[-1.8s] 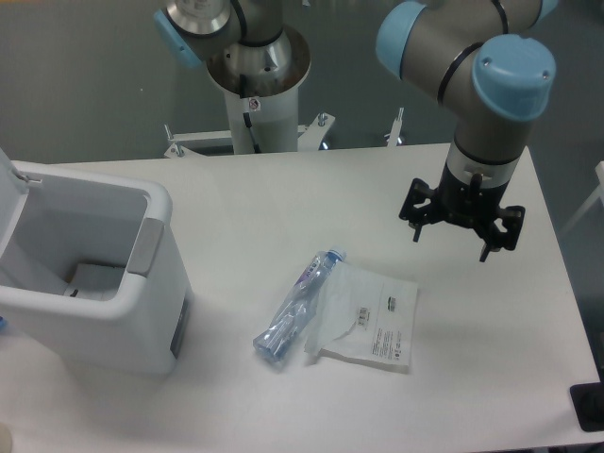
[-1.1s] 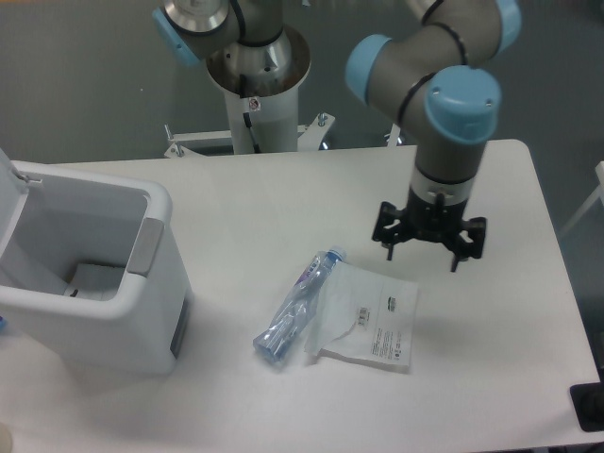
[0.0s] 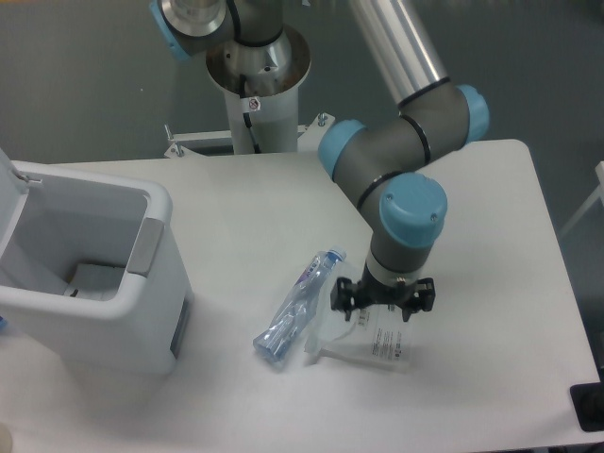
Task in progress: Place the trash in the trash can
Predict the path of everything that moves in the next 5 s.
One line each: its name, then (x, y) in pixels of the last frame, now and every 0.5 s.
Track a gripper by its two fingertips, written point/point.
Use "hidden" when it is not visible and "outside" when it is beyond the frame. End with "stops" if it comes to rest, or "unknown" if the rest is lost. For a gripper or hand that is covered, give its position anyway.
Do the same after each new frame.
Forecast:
white plastic bag: (364, 316) (364, 316) (364, 316) (364, 317) (367, 323) (363, 327) (302, 306) (241, 286) (157, 252) (52, 219) (68, 241)
gripper: (402, 318)/(349, 317) (420, 326)/(373, 350) (406, 335)/(367, 368) (392, 340)/(357, 373) (376, 349)/(362, 363) (369, 359)/(369, 359) (370, 346)/(370, 346) (270, 306)/(270, 306) (104, 193)/(104, 193) outside (15, 191)/outside

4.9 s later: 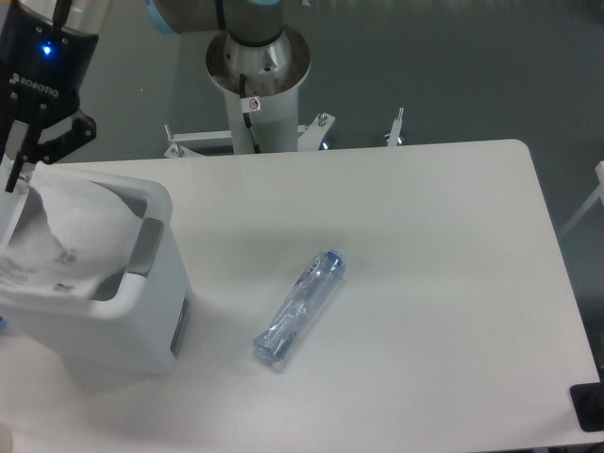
white plastic bag: (66, 238) (85, 267) (89, 274) stops
clear plastic bottle: (299, 307) (299, 307) (299, 307) (299, 307) (299, 307) (299, 307) (299, 307) (299, 307) (301, 310) (302, 314) (298, 323)
gripper: (9, 189)/outside (119, 202)/(27, 180) (278, 230)/(198, 222) (332, 288)/(265, 283) (334, 312)/(275, 306) (316, 335)/(263, 325) (304, 343)/(253, 330) (298, 346)/(250, 331) (295, 347)/(256, 335) (294, 356)/(266, 348) (331, 361)/(295, 357)

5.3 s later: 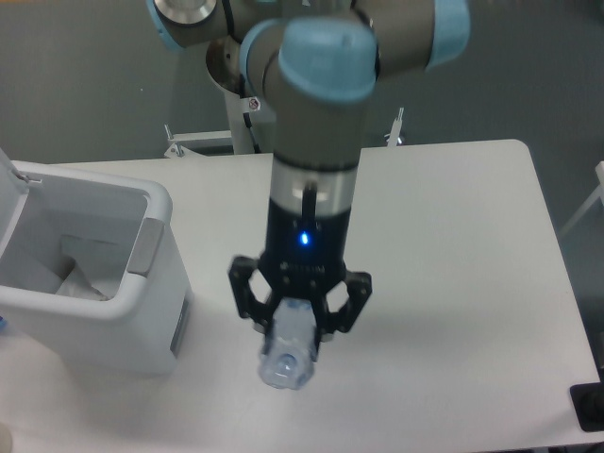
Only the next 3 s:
clear plastic bottle: (293, 332) (175, 277) (52, 241) (34, 250) (69, 267) (102, 271) (105, 270)
gripper: (314, 353)/(269, 347) (186, 300)/(133, 276) (31, 262)/outside (19, 278)/outside (53, 289)/outside (151, 294)/(74, 249) (371, 308)/(294, 284)

